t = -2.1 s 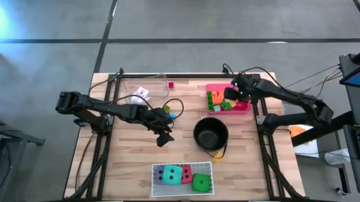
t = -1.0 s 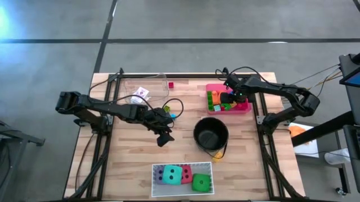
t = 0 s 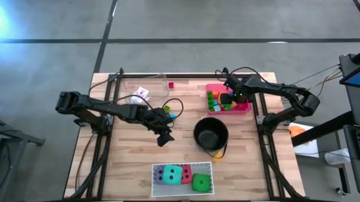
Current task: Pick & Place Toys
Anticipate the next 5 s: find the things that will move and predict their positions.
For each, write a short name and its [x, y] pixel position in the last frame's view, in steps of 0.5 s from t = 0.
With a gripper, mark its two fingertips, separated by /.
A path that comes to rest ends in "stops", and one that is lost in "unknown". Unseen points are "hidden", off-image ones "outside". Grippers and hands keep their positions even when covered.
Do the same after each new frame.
black pot: [211, 134] [211, 134] [211, 134] [211, 134] [210, 134] [210, 134] [211, 134] [219, 133] [227, 132] [233, 131] [234, 131]
robot's right gripper: [229, 103]/[236, 103] [227, 101]/[238, 101] [225, 125]/[234, 123] [222, 134]/[232, 135] [222, 134]/[228, 134] [224, 132]/[225, 132] [228, 130]/[228, 130] [246, 124]/[246, 124] [248, 127]/[248, 127] stops

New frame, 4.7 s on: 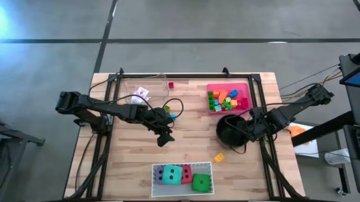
robot's right gripper: [249, 127]/[249, 127] [247, 128]/[251, 127] [247, 125]/[255, 124] [240, 141]/[247, 137] [237, 166]/[244, 160] [233, 184]/[236, 174] [223, 173]/[221, 163] [220, 170]/[215, 162] [216, 177]/[213, 167] [215, 175]/[215, 173] [210, 177]/[210, 177]

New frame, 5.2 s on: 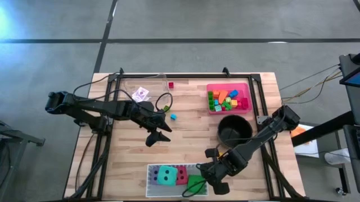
white basket with foam dice: [177, 180] [177, 180] [173, 180] [169, 180] [166, 180] stops
robot's right gripper: [209, 176]/[209, 176] [202, 171]/[202, 171] [209, 176]/[209, 176] [207, 179]/[207, 179] [196, 173]/[196, 173] [205, 166]/[205, 166] [213, 166]/[213, 166] [215, 169]/[215, 169] [213, 171]/[211, 165] [218, 169]/[211, 160] [222, 164]/[214, 156]

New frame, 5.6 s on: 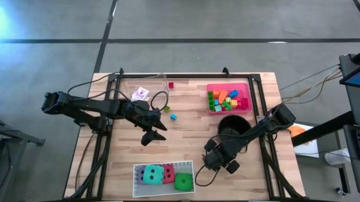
yellow toy brick: hidden hidden hidden [215, 97] hidden [228, 90] [228, 92] [228, 96] stops
robot's left gripper: [167, 131]/[166, 140] [167, 131]/[165, 140] [167, 131]/[165, 140] [167, 127]/[166, 136] [167, 124]/[168, 132] [167, 120]/[169, 127] [166, 116]/[170, 123] stops
robot's right gripper: [220, 162]/[217, 158] [216, 164]/[213, 160] [211, 154]/[210, 149] [212, 103]/[216, 100] [221, 89]/[225, 89] [225, 88]/[229, 87] [225, 90]/[229, 89] [224, 95]/[227, 94] [224, 99]/[228, 97] [220, 95]/[228, 92] [218, 97]/[228, 94]

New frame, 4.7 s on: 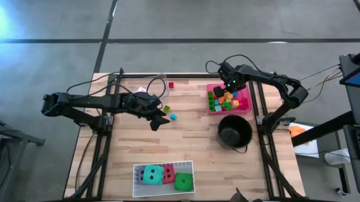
small blue cube: [173, 117] hidden hidden hidden hidden [174, 118] hidden hidden hidden [187, 101] [192, 90]
robot's left gripper: [166, 115]/[170, 122] [165, 116]/[168, 123] [166, 111]/[172, 114] [177, 112]/[176, 122] [174, 115]/[172, 124] [174, 114]/[172, 123] [175, 114]/[173, 121] [174, 116]/[174, 119] [178, 114]/[178, 117] [188, 98]/[188, 101] [192, 91]/[192, 91]
robot's right gripper: [219, 96]/[229, 93] [219, 97]/[230, 93] [218, 94]/[228, 91] [216, 93]/[225, 91] [213, 106]/[220, 101] [214, 110]/[219, 105] [214, 110]/[219, 105] [214, 110]/[219, 105] [212, 109]/[214, 102] [207, 108]/[209, 93] [190, 102]/[196, 84]

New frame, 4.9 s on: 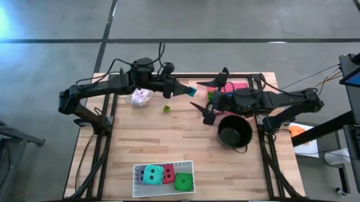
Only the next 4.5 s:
small blue cube: [192, 91] [192, 88] [192, 87] [192, 88] [193, 88] [199, 92] [204, 97] [217, 87] hidden [233, 94]
robot's left gripper: [192, 90]/[193, 91] [193, 87]/[193, 88] [193, 86]/[193, 87] [193, 87]/[193, 87] [193, 86]/[193, 87] [194, 85]/[192, 89] [194, 84]/[192, 94] [183, 92]/[182, 102] [178, 94]/[176, 103] [177, 94]/[176, 103]
robot's right gripper: [191, 103]/[197, 85] [184, 99]/[190, 82] [188, 89]/[191, 82] [187, 92]/[192, 79] [188, 90]/[191, 82] [189, 89]/[191, 83] [196, 105]/[196, 99] [214, 89]/[216, 84] [224, 89]/[228, 88] [224, 95]/[228, 94]

